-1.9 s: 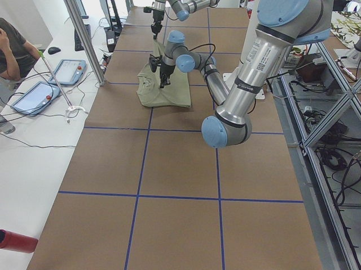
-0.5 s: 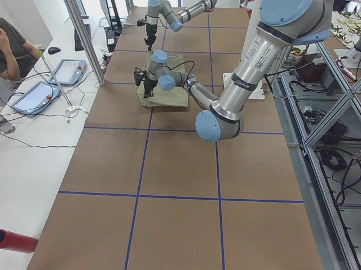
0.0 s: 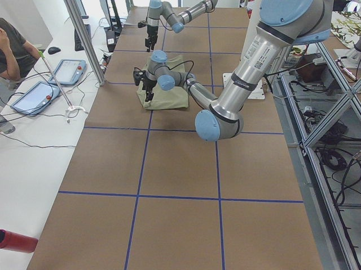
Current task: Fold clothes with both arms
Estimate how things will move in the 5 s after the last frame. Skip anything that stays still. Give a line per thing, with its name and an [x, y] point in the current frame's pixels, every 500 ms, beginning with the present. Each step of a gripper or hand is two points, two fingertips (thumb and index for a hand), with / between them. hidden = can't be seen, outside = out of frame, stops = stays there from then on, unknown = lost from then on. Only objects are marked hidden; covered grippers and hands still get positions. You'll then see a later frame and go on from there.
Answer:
olive green shirt: [163, 84] [163, 84] [163, 84] [163, 84] [163, 84] [163, 83] [166, 82] [177, 76] [185, 72] [193, 69] [196, 67]
robot's left gripper: [146, 101]/[144, 92] [147, 100]/[145, 88] [148, 97]/[145, 85] [148, 96]/[146, 84] [148, 96]/[146, 84] [148, 96]/[146, 84] [148, 95]/[146, 83] [149, 93]/[147, 81] [151, 89]/[149, 78] [163, 89]/[162, 78] [187, 89]/[184, 79]
robot's right gripper: [149, 53]/[153, 51] [162, 53]/[167, 50] [178, 58]/[182, 54] [182, 62]/[185, 57] [183, 63]/[186, 59] [184, 62]/[185, 62] [189, 57]/[189, 57] [206, 52]/[206, 52] [226, 48]/[226, 48] [226, 48]/[226, 45] [206, 40]/[207, 37]

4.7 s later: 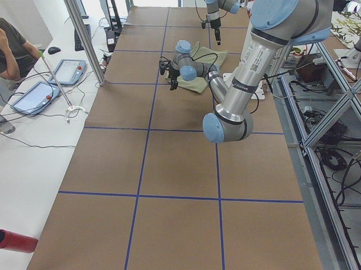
olive green shirt: [196, 67] [196, 67] [196, 67] [196, 67] [196, 67] [195, 68] [190, 71] [182, 78] [171, 86] [166, 86] [160, 87]
robot's left gripper: [171, 90]/[169, 79] [194, 90]/[190, 79] [203, 91]/[197, 82] [203, 94]/[197, 85] [202, 93]/[198, 87] [198, 89]/[198, 89] [185, 92]/[185, 91] [162, 96]/[162, 95] [140, 101]/[139, 100] [128, 94]/[127, 93] [123, 92]/[123, 89]
robot's right gripper: [220, 46]/[220, 43] [201, 37]/[203, 35] [196, 35]/[199, 34] [196, 35]/[198, 34] [195, 35]/[198, 33] [195, 35]/[197, 33] [193, 33]/[196, 32] [191, 33]/[194, 32] stops

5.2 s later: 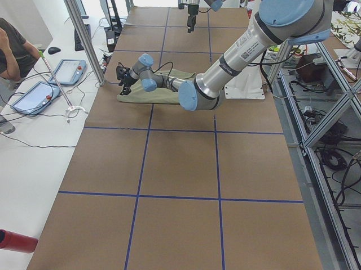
seated person's hand: [4, 32]/[1, 29] [4, 33]/[1, 29] [3, 33]/[1, 30] [3, 34]/[1, 31] [3, 34]/[1, 31] [4, 34]/[1, 31] [9, 36]/[7, 34] [18, 39]/[19, 39] [26, 43]/[30, 44] [25, 41]/[29, 42] outside
robot's left gripper: [121, 95]/[121, 87] [126, 99]/[126, 88] [138, 101]/[138, 89] [152, 96]/[153, 85] [157, 98]/[158, 86] [158, 99]/[159, 87] [159, 100]/[160, 88] [160, 100]/[161, 88] [162, 99]/[163, 87] [164, 97]/[165, 85] [164, 95]/[165, 83]
robot's right gripper: [189, 34]/[192, 32] [185, 39]/[188, 37] [180, 50]/[183, 46] [183, 66]/[184, 60] [190, 77]/[189, 69] [192, 79]/[189, 71] [192, 79]/[189, 70] [192, 78]/[189, 70] [191, 73]/[188, 65] [189, 67]/[186, 59] [180, 70]/[177, 62]

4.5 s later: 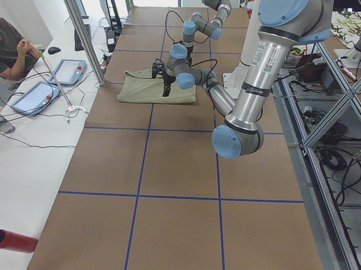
seated person's hand: [25, 41]/[29, 42] outside outside outside outside outside outside outside [27, 69]/[29, 73] [26, 72]/[28, 74] [24, 74]/[27, 76]
second person's left hand: outside outside outside outside outside outside outside outside [50, 9]/[48, 13] [53, 23]/[53, 27] [56, 37]/[58, 40]
second person's right hand: outside outside outside outside outside outside outside outside [76, 9]/[78, 12] [72, 15]/[75, 18] [68, 22]/[72, 23]
robot's left gripper: [164, 96]/[165, 84] [164, 95]/[165, 83] [164, 95]/[165, 83] [164, 95]/[165, 83] [164, 93]/[165, 81] [164, 93]/[165, 81] [164, 92]/[165, 80] [166, 93]/[167, 81] [185, 95]/[182, 84] [194, 101]/[191, 90] [194, 105]/[190, 94]
robot's right gripper: [188, 67]/[186, 59] [179, 71]/[177, 62] [174, 78]/[172, 69] [173, 77]/[170, 68] [172, 73]/[169, 64] [170, 65]/[168, 56] [164, 65]/[162, 56] [158, 68]/[156, 60] [164, 63]/[163, 56] stops

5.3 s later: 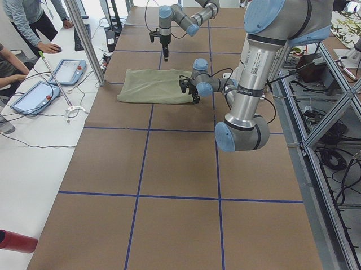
robot's left gripper: [194, 104]/[190, 94] [193, 104]/[190, 95] [191, 102]/[189, 97] [190, 98]/[190, 98] [191, 93]/[191, 93] stops
robot's right gripper: [166, 62]/[165, 55] [166, 62]/[165, 55] [166, 62]/[165, 55] [167, 62]/[166, 55] [181, 65]/[182, 59] [191, 72]/[196, 66] [190, 74]/[198, 70] [190, 77]/[199, 73] stops

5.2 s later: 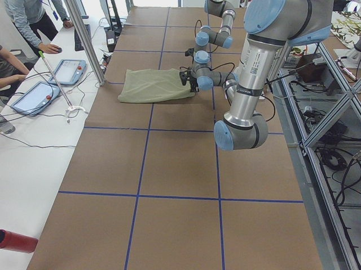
olive green shirt: [157, 86] [158, 86] [158, 86] [162, 86] [168, 86] [174, 86] [179, 86] [176, 88] [172, 89] [169, 89] [167, 89]
robot's left gripper: [192, 92]/[192, 91] [192, 92]/[192, 91] [192, 91]/[192, 91] [192, 91]/[192, 90] [193, 89]/[193, 89] [206, 81]/[206, 81] [217, 78]/[216, 78] [206, 79]/[205, 78] [185, 82]/[184, 81] [168, 86]/[168, 85] [149, 94]/[146, 88]
robot's right gripper: [191, 79]/[199, 75] [191, 79]/[199, 75] [192, 79]/[197, 77] [195, 78]/[195, 78] [195, 77]/[195, 77] [202, 70]/[203, 70] [209, 65]/[210, 65] [198, 63]/[198, 62] [180, 66]/[180, 65] [163, 69]/[163, 68] [150, 71]/[152, 71]

